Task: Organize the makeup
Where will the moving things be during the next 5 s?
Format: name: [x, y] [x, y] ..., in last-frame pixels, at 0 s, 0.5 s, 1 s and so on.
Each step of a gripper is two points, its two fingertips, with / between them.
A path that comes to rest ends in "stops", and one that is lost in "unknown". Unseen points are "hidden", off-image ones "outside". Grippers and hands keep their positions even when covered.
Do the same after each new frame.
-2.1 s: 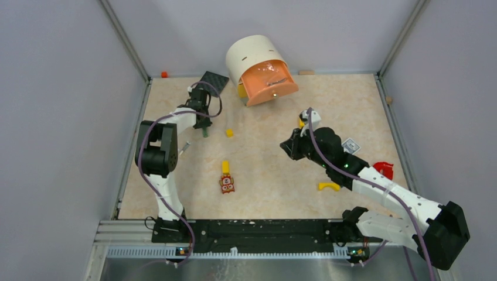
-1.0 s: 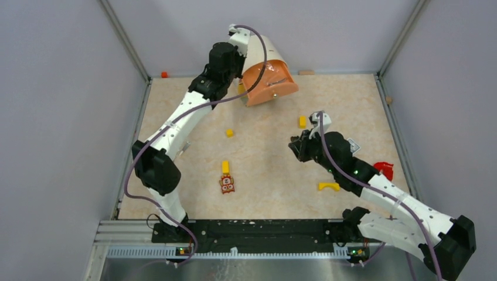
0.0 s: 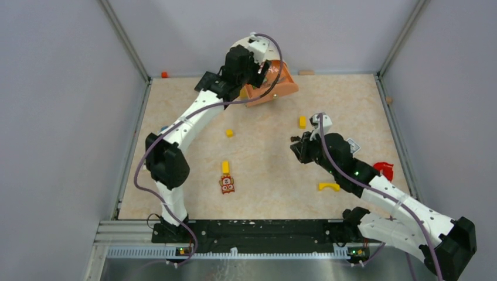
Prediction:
robot's left gripper: [244, 64]/[261, 73] [198, 132]/[215, 129] [185, 149]/[200, 143] [179, 146]/[193, 140] [180, 149]/[193, 143] [183, 148]/[192, 144] [188, 146]/[192, 145] [193, 145]/[194, 144] [216, 111]/[216, 111] [242, 67]/[244, 68] [260, 73]/[271, 81]
robot's right gripper: [291, 145]/[292, 145] [291, 148]/[292, 148] [288, 153]/[289, 153] [286, 154]/[287, 154] [286, 154]/[287, 154] [285, 154]/[287, 153] [286, 154]/[287, 154] [286, 153]/[287, 152] [289, 152]/[290, 152] stops

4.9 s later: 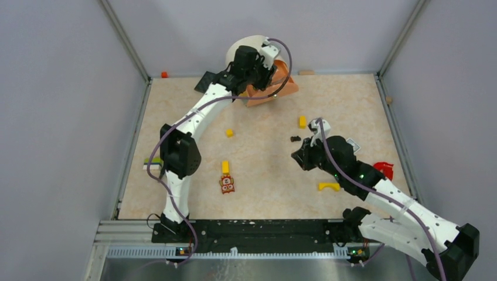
robot's left gripper: [262, 74]/[270, 81] [237, 76]/[254, 83] [174, 118]/[192, 111] [160, 147]/[173, 134] [166, 153]/[174, 138] [171, 151]/[176, 139] [169, 155]/[173, 143] [167, 156]/[171, 145] [167, 155]/[171, 144] [169, 148]/[169, 147] [177, 148]/[177, 147]

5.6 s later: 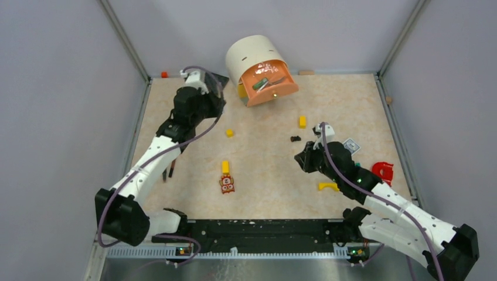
red lip pencil with black cap: [172, 165] hidden hidden hidden [172, 165] [172, 165] [172, 165] [172, 165] [172, 165] [175, 164] [183, 161]
robot's left gripper: [222, 101]/[224, 101] [265, 57]/[267, 58] [270, 73]/[274, 79] [257, 65]/[265, 75] [237, 79]/[250, 83] [210, 118]/[230, 117] [179, 152]/[195, 144] [170, 160]/[182, 153] [166, 168]/[178, 159] [171, 164]/[177, 160] [180, 159]/[180, 158]
robot's right gripper: [296, 155]/[297, 155] [297, 156]/[298, 156] [297, 156]/[299, 156] [297, 156]/[299, 156] [302, 147]/[304, 147] [301, 139]/[302, 138] [294, 147]/[295, 146] [290, 152]/[292, 151] [286, 155]/[287, 155] stops

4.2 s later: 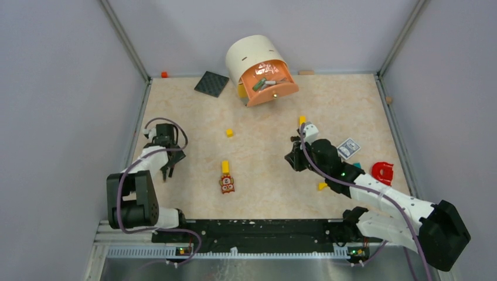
red lip pencil with black cap: [172, 165] [178, 163] [190, 156] [216, 120] hidden hidden hidden hidden [268, 85] stops
robot's left gripper: [167, 167]/[179, 159] [175, 161]/[177, 159] [186, 154]/[187, 153] [215, 114]/[217, 113] [252, 68]/[252, 69] [282, 80]/[282, 81] [276, 75]/[277, 77] [270, 70]/[273, 77] [233, 64]/[253, 74] [183, 149]/[204, 142] [160, 168]/[175, 153]
robot's right gripper: [285, 156]/[287, 155] [286, 156]/[287, 156] [292, 154]/[293, 153] [306, 147]/[307, 147] [310, 149]/[311, 148] [308, 151]/[310, 151] [305, 149]/[307, 148] [302, 148]/[304, 148] [299, 146]/[301, 146] [285, 155]/[287, 154] [279, 160]/[280, 159]

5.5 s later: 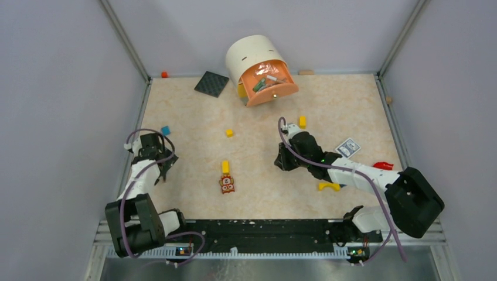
dark eyeliner pencil: [164, 169] [167, 169] [173, 166] [202, 131] [230, 89] [255, 61] hidden hidden hidden hidden [269, 84]
robot's left gripper: [158, 178]/[172, 162] [166, 173]/[172, 167] [173, 167]/[173, 167] [202, 134]/[202, 134] [236, 91]/[236, 91] [253, 61]/[253, 61] [272, 77]/[272, 77] [266, 71]/[269, 77] [257, 70]/[270, 83] [221, 106]/[244, 115] [189, 135]/[211, 134]
robot's right gripper: [275, 162]/[277, 161] [273, 164]/[275, 163] [276, 164]/[278, 163] [280, 154]/[281, 154] [295, 154]/[297, 153] [304, 153]/[306, 152] [311, 154]/[313, 153] [311, 155]/[313, 154] [308, 155]/[310, 154] [291, 133]/[295, 133] [285, 120]/[290, 121]

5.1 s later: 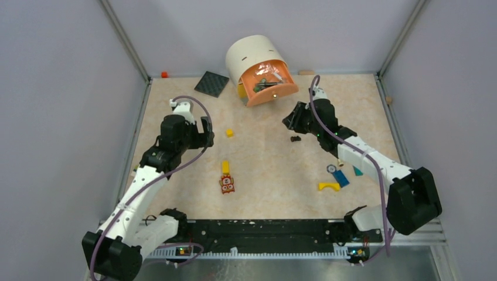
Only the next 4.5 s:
orange organizer drawer: [269, 83] [269, 83] [269, 83] [269, 83] [268, 82] [265, 80] [262, 75] [260, 72] stops
robot's right gripper: [284, 120]/[289, 121] [278, 114]/[284, 115] [276, 117]/[284, 117] [272, 108]/[280, 108] [268, 98]/[276, 97] [270, 91]/[273, 91] [265, 81]/[269, 80] [259, 73]/[264, 73] [267, 89]/[275, 88] [293, 123]/[315, 124]

